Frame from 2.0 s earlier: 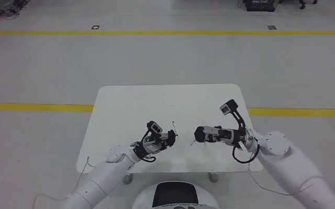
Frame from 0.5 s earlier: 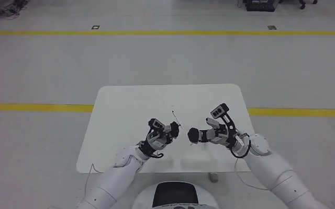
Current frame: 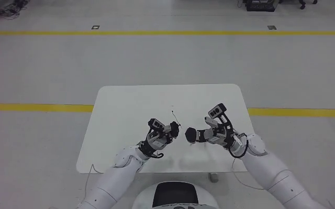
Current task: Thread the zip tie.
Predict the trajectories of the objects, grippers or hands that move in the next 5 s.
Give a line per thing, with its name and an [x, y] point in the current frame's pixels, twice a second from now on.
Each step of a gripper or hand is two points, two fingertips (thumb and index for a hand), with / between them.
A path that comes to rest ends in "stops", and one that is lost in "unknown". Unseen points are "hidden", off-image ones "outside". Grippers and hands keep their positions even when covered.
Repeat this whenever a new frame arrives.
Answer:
robot's right gripper: [208, 118]/[185, 135] [204, 115]/[181, 135] [192, 119]/[181, 130] [186, 122]/[180, 128] [183, 123]/[180, 126] [182, 124]/[181, 125] stops

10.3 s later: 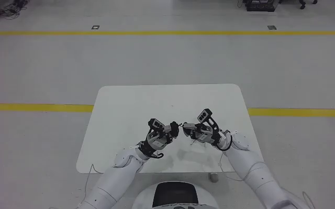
robot's right gripper: [182, 125]/[182, 126] [182, 126]/[182, 126] [182, 126]/[182, 126] [182, 126]/[182, 126] [182, 126]/[182, 126] [185, 125]/[184, 126] [212, 113]/[193, 129] [217, 112]/[196, 127] [220, 114]/[199, 127] stops

